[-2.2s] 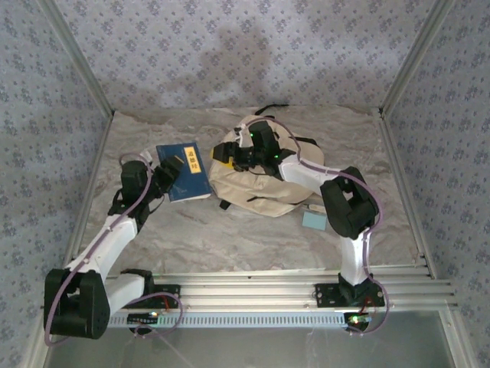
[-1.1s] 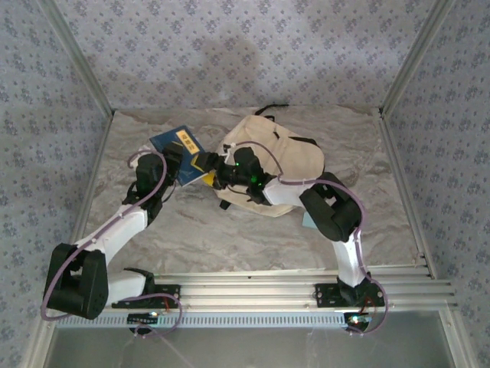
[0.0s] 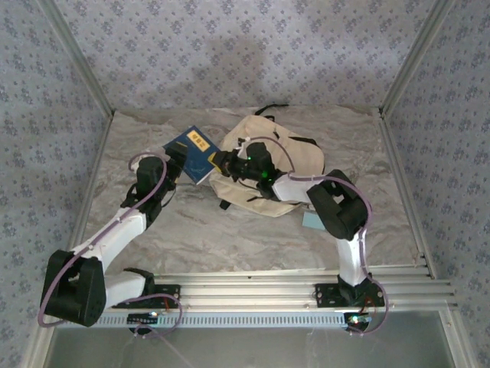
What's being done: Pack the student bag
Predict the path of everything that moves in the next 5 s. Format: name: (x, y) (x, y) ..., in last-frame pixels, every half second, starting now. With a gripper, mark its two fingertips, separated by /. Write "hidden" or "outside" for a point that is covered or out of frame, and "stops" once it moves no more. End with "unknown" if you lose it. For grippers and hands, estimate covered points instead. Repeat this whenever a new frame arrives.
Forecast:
blue book with yellow label: (194, 155) (212, 149) (213, 153) (232, 151) (280, 140) (310, 151) (336, 166) (336, 173) (329, 173) stops
cream canvas backpack: (266, 167) (266, 167) (266, 167) (266, 167) (266, 167) (260, 168) (254, 170) (236, 170) (229, 169) stops
light blue sticky note pad: (314, 221) (314, 221) (314, 221) (314, 221) (314, 221) (314, 223) (315, 226) (315, 231) stops
small beige eraser: (318, 209) (318, 209) (318, 209) (318, 209) (318, 209) (317, 210) (314, 213) (309, 215) stops
robot's left gripper: (176, 169)/(182, 148) (192, 163)/(198, 146) (199, 151)/(200, 149) (202, 154)/(202, 152) (217, 163)/(232, 149) (258, 160)/(279, 161) (262, 170)/(263, 170) (216, 168)/(230, 175) (249, 169)/(266, 178) (254, 192)/(269, 204) (259, 196)/(264, 199)
robot's right gripper: (210, 158)/(211, 160) (227, 153)/(228, 154) (227, 158)/(228, 160) (225, 156)/(226, 158) (276, 145)/(278, 147) (351, 163)/(353, 165) (356, 174)/(357, 176) (342, 174)/(344, 176) stops

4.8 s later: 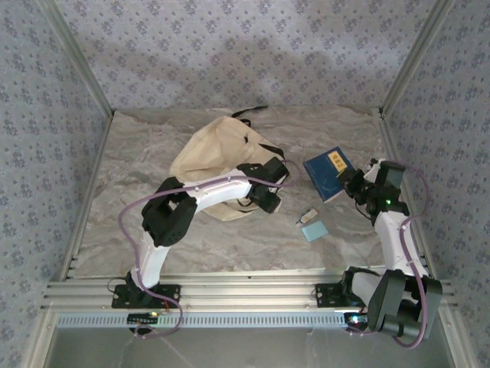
blue book with yellow label: (332, 174) (328, 173) (296, 175) (265, 168) (246, 160) (242, 162) hidden hidden hidden hidden hidden
cream canvas backpack: (227, 169) (227, 169) (233, 167) (236, 168) (237, 169) (236, 169) (236, 169) (236, 169) (236, 169) (237, 167) (235, 161)
robot's left gripper: (258, 196)/(271, 205) (257, 189)/(259, 190) (249, 160)/(249, 160) (251, 156)/(252, 156) (253, 156)/(253, 156) (250, 154)/(251, 154) (242, 148)/(262, 153) (190, 162)/(211, 158) (180, 178)/(198, 170) (184, 181)/(201, 173) (184, 168)/(199, 159)
robot's right gripper: (339, 175)/(340, 177) (336, 175)/(337, 177) (309, 177)/(311, 178) (271, 167)/(272, 168) (243, 155)/(244, 157) (246, 157)/(253, 164) (273, 162)/(285, 167) (229, 203)/(243, 205) (207, 203)/(220, 208) (218, 201)/(218, 201) (246, 207)/(246, 207)

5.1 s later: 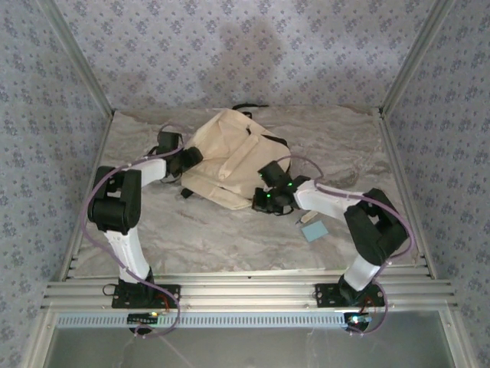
cream canvas backpack: (234, 159) (229, 159) (219, 156) (217, 158) (215, 160) (213, 162) (218, 163) (216, 169) stops
robot's left gripper: (183, 167)/(197, 158) (174, 167)/(191, 154) (167, 191)/(182, 173) (188, 193)/(195, 179) (191, 186)/(191, 186) (179, 187)/(179, 186) (178, 176)/(182, 171) (167, 177)/(181, 157) (183, 199)/(192, 179) (197, 196)/(200, 182) (201, 192)/(202, 192)
robot's right gripper: (255, 207)/(256, 207) (234, 206)/(235, 206) (200, 193)/(200, 194) (195, 197)/(195, 197) (219, 198)/(220, 198) (271, 180)/(272, 180) (256, 197)/(257, 197) (210, 198)/(210, 198) (202, 195)/(202, 195) (204, 203)/(204, 203) (227, 208)/(228, 207)

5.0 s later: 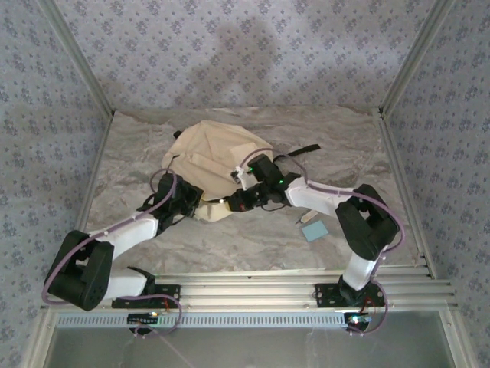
cream canvas backpack: (215, 169) (216, 168) (214, 168) (207, 163) (206, 163) (206, 165) (205, 170) (205, 170) (208, 167) (210, 163) (211, 161)
robot's left gripper: (201, 192)/(202, 192) (201, 192)/(202, 192) (188, 201)/(197, 180) (183, 213)/(189, 188) (186, 205)/(189, 191) (189, 192)/(190, 190) (181, 198)/(182, 197) (175, 193)/(192, 176) (176, 185)/(197, 175) (194, 186)/(214, 174) (204, 167)/(226, 158)
robot's right gripper: (228, 207)/(228, 207) (252, 189)/(253, 188) (239, 204)/(239, 204) (202, 204)/(202, 204) (205, 209)/(205, 209) (235, 192)/(235, 192) (256, 190)/(256, 190) (246, 177)/(257, 176) (248, 186)/(261, 190) (258, 151)/(265, 154) (251, 165)/(267, 169)

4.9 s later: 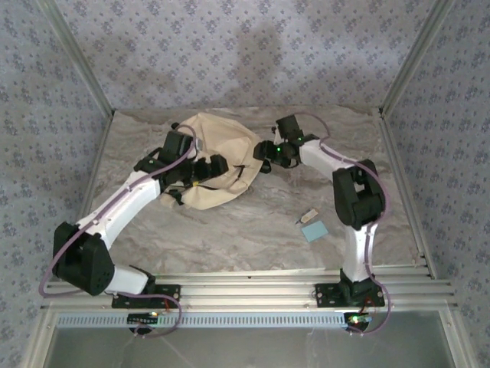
cream canvas backpack: (211, 161) (210, 161) (210, 166) (214, 182) stops
robot's left gripper: (204, 178)/(225, 169) (183, 155)/(203, 141) (181, 153)/(200, 138) (212, 155)/(233, 148) (212, 165)/(234, 158) (213, 165)/(234, 158) (213, 165)/(233, 157) (213, 165)/(233, 156) (215, 167)/(235, 159) (245, 159)/(259, 161) (247, 165)/(254, 169)
robot's right gripper: (256, 156)/(271, 160) (210, 170)/(219, 171) (199, 207)/(205, 206) (232, 211)/(237, 211) (244, 167)/(251, 170) (245, 169)/(255, 175) (238, 158)/(248, 164) (238, 154)/(247, 160) (247, 149)/(255, 155) (278, 166)/(286, 171) (278, 164)/(286, 169)

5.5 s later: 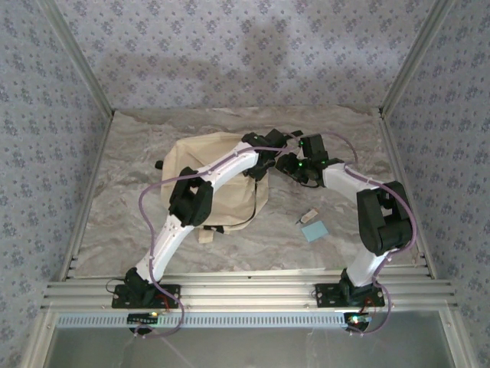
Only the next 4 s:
cream canvas backpack: (214, 182) (214, 182) (214, 182) (218, 182) (223, 182) (228, 182) stops
robot's left gripper: (246, 169)/(249, 171) (246, 164)/(246, 165) (241, 170)/(242, 170) (239, 164)/(240, 164) (230, 169)/(231, 169) (192, 170)/(193, 170) (194, 181)/(195, 181) (190, 178)/(214, 169) (195, 159)/(219, 154)
robot's right gripper: (278, 166)/(286, 171) (270, 171)/(278, 176) (260, 168)/(266, 172) (242, 173)/(247, 176) (247, 175)/(248, 175) (261, 173)/(261, 174) (256, 158)/(257, 158) (264, 147)/(277, 153) (293, 185)/(318, 192)

